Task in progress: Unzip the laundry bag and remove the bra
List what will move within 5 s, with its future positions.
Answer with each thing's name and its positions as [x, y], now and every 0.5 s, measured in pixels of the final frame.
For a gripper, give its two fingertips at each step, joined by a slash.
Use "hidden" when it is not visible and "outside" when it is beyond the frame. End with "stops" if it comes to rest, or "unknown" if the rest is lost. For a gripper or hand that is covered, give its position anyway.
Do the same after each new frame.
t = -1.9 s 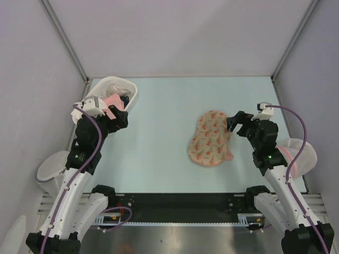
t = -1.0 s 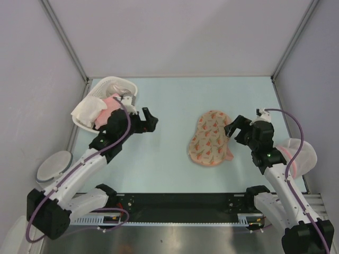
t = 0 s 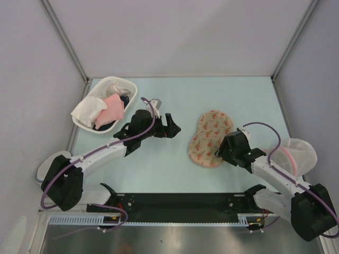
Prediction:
peach floral mesh laundry bag: [210, 139] [210, 138] [182, 136] [176, 138] [172, 139] [172, 139] [172, 139] [167, 137] [174, 137] [177, 138] [172, 138]
robot's left gripper: [166, 128]/[180, 129] [164, 128]/[179, 129] [154, 131]/[169, 132] [149, 138]/[164, 139] [149, 153]/[163, 153] [155, 154]/[167, 153] [166, 153]/[166, 153] [166, 151]/[167, 151] [167, 151]/[167, 151] [168, 150]/[168, 150] [168, 153]/[168, 153]
robot's right gripper: [216, 153]/[225, 158] [218, 156]/[219, 157] [196, 150]/[197, 150] [187, 147]/[198, 142] [186, 152]/[200, 147] [181, 167]/[196, 162] [174, 170]/[188, 167] [181, 151]/[190, 152] [180, 146]/[191, 145] [175, 160]/[186, 158] [190, 150]/[190, 150]

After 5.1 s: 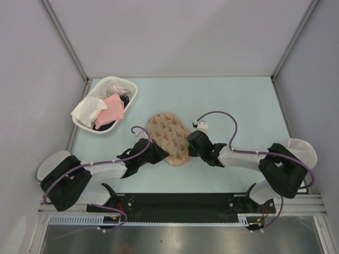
peach floral mesh laundry bag: [169, 138] [167, 135] [166, 133] [166, 132] [167, 132] [167, 132] [167, 132] [169, 132] [178, 130] [182, 130] [181, 131]
robot's left gripper: [168, 154]/[168, 154] [171, 151]/[171, 151] [172, 150]/[172, 149] [172, 150]/[172, 149] [173, 149]/[173, 148] [173, 149]/[173, 148] [172, 147]/[172, 147] [172, 147]/[172, 147] [174, 142]/[181, 141] [163, 153]/[174, 152] [167, 153]/[169, 153]
robot's right gripper: [190, 148]/[190, 148] [184, 136]/[198, 134] [174, 150]/[185, 148] [172, 162]/[181, 160] [175, 158]/[180, 157] [178, 156]/[178, 156] [179, 156]/[179, 156] [188, 156]/[188, 156] [186, 160]/[186, 160] [172, 160]/[172, 160] [169, 161]/[169, 161]

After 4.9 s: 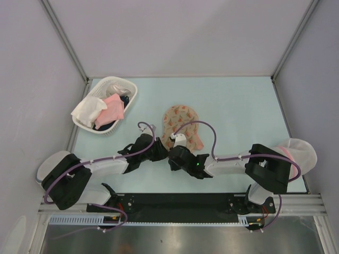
robot's left gripper: [166, 154]/[169, 153] [169, 152]/[169, 152] [167, 151]/[167, 151] [165, 148]/[165, 148] [165, 147]/[165, 147] [157, 142]/[170, 140] [156, 153]/[165, 150] [159, 151]/[159, 151] [158, 149]/[158, 149] [157, 147]/[157, 147] [157, 146]/[157, 146]
robot's right gripper: [169, 161]/[169, 161] [169, 161]/[169, 161] [170, 161]/[170, 161] [177, 161]/[177, 161] [178, 161]/[178, 161] [177, 162]/[177, 162] [163, 161]/[163, 161] [161, 161]/[161, 161] [168, 161]/[168, 161] [176, 161]/[176, 161] [178, 160]/[178, 160]

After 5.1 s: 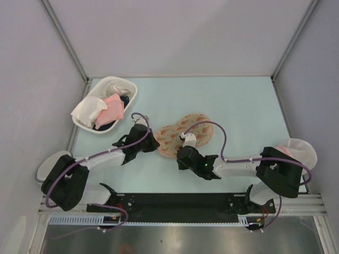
peach floral mesh laundry bag: [184, 137] [188, 141] [185, 142] [184, 143] [185, 144] [185, 146] [184, 147] [182, 148] stops
robot's left gripper: [158, 144]/[158, 144] [151, 137]/[166, 135] [151, 148]/[160, 146] [157, 147]/[157, 147] [157, 145]/[157, 145] [156, 141]/[156, 141] [149, 139]/[162, 136] [149, 148]/[160, 145] [158, 148]/[159, 148] [159, 145]/[159, 145] [158, 143]/[158, 143]
robot's right gripper: [178, 160]/[178, 160] [169, 160]/[169, 160] [162, 158]/[162, 158] [162, 158]/[162, 158] [167, 159]/[167, 159] [173, 161]/[173, 161] [173, 161]/[173, 161] [166, 160]/[166, 160] [165, 160]/[165, 160] [165, 160]/[165, 160] [170, 164]/[170, 164]

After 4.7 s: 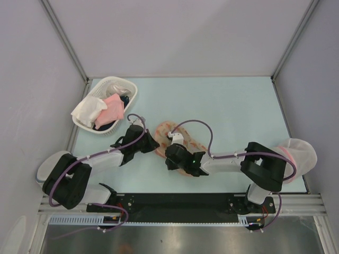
peach floral mesh laundry bag: [181, 148] [180, 146] [179, 143] [178, 142] [174, 140] [172, 139] [172, 138] [172, 137] [174, 136] stops
robot's left gripper: [158, 144]/[158, 144] [157, 141]/[157, 141] [156, 138]/[156, 138] [148, 138]/[161, 135] [152, 153]/[162, 150] [159, 151]/[159, 151] [160, 150]/[160, 150] [158, 146]/[158, 146] [159, 144]/[159, 144] [154, 139]/[166, 136] [146, 149]/[158, 146]
robot's right gripper: [166, 162]/[166, 162] [172, 167]/[172, 167] [177, 171]/[177, 171] [175, 170]/[175, 170] [159, 165]/[159, 165] [157, 164]/[157, 164] [159, 165]/[159, 165] [168, 170]/[168, 170] [172, 171]/[172, 171] [162, 166]/[162, 166] [155, 161]/[155, 161]

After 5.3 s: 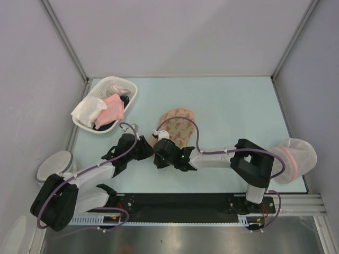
peach floral mesh laundry bag: [173, 134] [173, 134] [173, 134] [173, 134] [172, 134] [171, 133] [169, 132] [168, 131] [167, 129] stops
robot's left gripper: [150, 151]/[155, 150] [154, 150]/[154, 150] [153, 147]/[153, 147] [152, 145]/[152, 145] [151, 145]/[151, 145] stops
robot's right gripper: [155, 161]/[155, 161] [155, 161]/[155, 161] [159, 164]/[159, 164] [164, 167]/[164, 167] [167, 167]/[167, 167] [170, 165]/[170, 165] [174, 162]/[174, 162] [177, 159]/[177, 159] [180, 155]/[180, 155] [181, 153]/[181, 153] [182, 150]/[182, 150]

